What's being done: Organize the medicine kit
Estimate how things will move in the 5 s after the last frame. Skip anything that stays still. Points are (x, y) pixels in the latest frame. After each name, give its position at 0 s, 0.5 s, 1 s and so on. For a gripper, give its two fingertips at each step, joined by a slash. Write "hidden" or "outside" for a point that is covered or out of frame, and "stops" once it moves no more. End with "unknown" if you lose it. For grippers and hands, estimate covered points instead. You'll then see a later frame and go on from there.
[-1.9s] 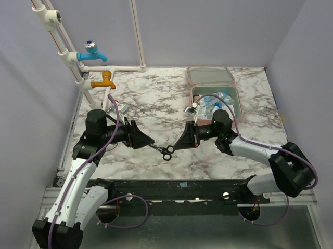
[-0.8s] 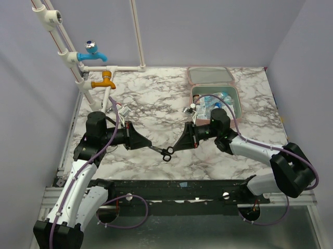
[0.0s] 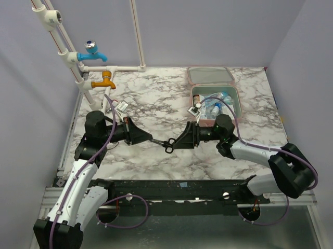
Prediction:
black-handled scissors: (163, 144) (163, 138) (162, 135) (163, 134) (164, 130) (175, 114) (194, 107) (212, 104) (213, 105) (214, 107) (213, 109)
robot's left gripper: (152, 135)/(152, 135) (151, 132)/(151, 132) (150, 130)/(150, 130) (150, 129)/(150, 129) (147, 131)/(152, 129) (139, 127)/(148, 127) (136, 133)/(148, 134) (137, 136)/(149, 137) (138, 139)/(149, 140) (139, 140)/(150, 142) (139, 141)/(150, 143)
robot's right gripper: (173, 147)/(172, 145) (173, 140)/(170, 138) (171, 137)/(169, 136) (168, 135)/(168, 135) (169, 132)/(169, 132) (181, 117)/(181, 117) (201, 110)/(201, 110) (219, 102)/(219, 102) (220, 103)/(220, 103) (218, 107)/(218, 107) (220, 108)/(223, 112)

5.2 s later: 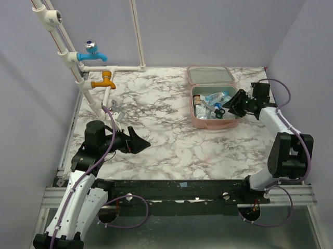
black-handled scissors: (213, 109) (213, 109) (213, 109) (213, 109) (212, 108) (206, 108) (199, 111) (194, 117) (191, 125) (190, 128) (194, 126)
pink medicine case: (214, 99) (214, 99) (214, 99) (214, 98) (214, 97) (209, 97) (200, 99) (189, 107) (178, 115) (171, 120) (172, 119)
robot's right gripper: (224, 106)/(229, 110) (234, 93)/(241, 98) (237, 98)/(245, 103) (238, 103)/(244, 107) (239, 107)/(239, 107) (232, 107)/(232, 107) (225, 108)/(225, 108) (211, 110)/(211, 110) (204, 113)/(204, 113) (202, 107)/(202, 107) (205, 106)/(206, 103)

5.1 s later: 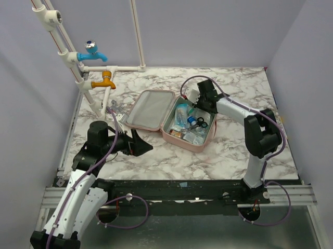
robot's left gripper: (142, 144)/(153, 146) (140, 143)/(152, 142) (141, 143)/(152, 137) (144, 140)/(152, 130) (142, 136)/(149, 123) (141, 132)/(145, 121) (143, 124)/(144, 122) (142, 118)/(142, 117) (143, 115)/(143, 115) (145, 115)/(145, 114) (148, 116)/(153, 116)
robot's right gripper: (207, 107)/(209, 104) (210, 96)/(216, 92) (201, 96)/(207, 95) (194, 109)/(198, 108) (195, 115)/(199, 114) (196, 118)/(199, 117) (195, 120)/(198, 118) (195, 121)/(198, 119) (195, 122)/(199, 121) stops

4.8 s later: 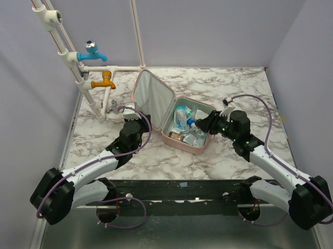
pink medicine case: (174, 114) (176, 113) (185, 116) (189, 119) (190, 121) (190, 122) stops
robot's left gripper: (147, 115)/(149, 115) (151, 117)/(158, 117) (159, 120)/(165, 121) (165, 126)/(172, 129) (163, 130)/(170, 133) (159, 132)/(168, 134) (155, 131)/(165, 133) (147, 126)/(158, 126) (146, 129)/(156, 127) (144, 136)/(154, 134) (149, 120)/(159, 118)
robot's right gripper: (196, 123)/(200, 123) (194, 122)/(199, 122) (195, 120)/(200, 121) (196, 116)/(200, 117) (198, 113)/(198, 113) (203, 119)/(204, 120) (210, 127)/(212, 128) (214, 130)/(219, 132) (214, 127)/(220, 129) (202, 125)/(208, 126) (190, 136)/(195, 135)

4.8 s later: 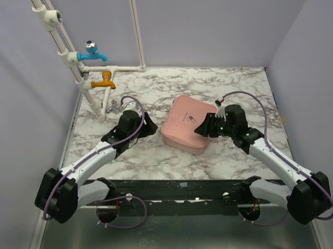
pink medicine case: (189, 124) (189, 124) (189, 124) (188, 124) (188, 124) (188, 124) (187, 125) (184, 126) (183, 126) (180, 126) (176, 127)
robot's left gripper: (147, 128)/(156, 126) (157, 109)/(167, 107) (174, 95)/(185, 94) (185, 85)/(195, 83) (190, 88)/(199, 85) (184, 95)/(192, 92) (178, 99)/(186, 97) (170, 103)/(178, 101) (157, 109)/(165, 107) (153, 118)/(159, 115) (145, 127)/(152, 123)
robot's right gripper: (195, 131)/(200, 130) (187, 148)/(192, 147) (187, 159)/(192, 157) (187, 163)/(192, 161) (188, 159)/(193, 158) (191, 152)/(197, 153) (195, 151)/(202, 152) (198, 150)/(207, 151) (205, 141)/(215, 144) (207, 133)/(217, 136) (205, 125)/(215, 127)

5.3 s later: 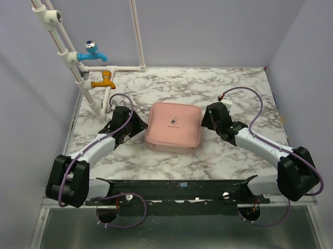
robot's left gripper: (140, 129)/(146, 125) (129, 133)/(135, 129) (135, 135)/(141, 132) (145, 141)/(152, 140) (156, 142)/(163, 142) (158, 141)/(165, 140) (158, 140)/(166, 139) (158, 140)/(166, 139) (158, 140)/(166, 139) (157, 140)/(166, 139) (156, 142)/(165, 141)
robot's right gripper: (204, 120)/(213, 122) (205, 119)/(216, 121) (196, 134)/(205, 133) (187, 148)/(196, 145) (191, 153)/(199, 150) (185, 156)/(194, 154) (186, 151)/(193, 149) (188, 151)/(191, 150) (190, 148)/(191, 148) (187, 151)/(187, 151) (185, 154)/(185, 154)

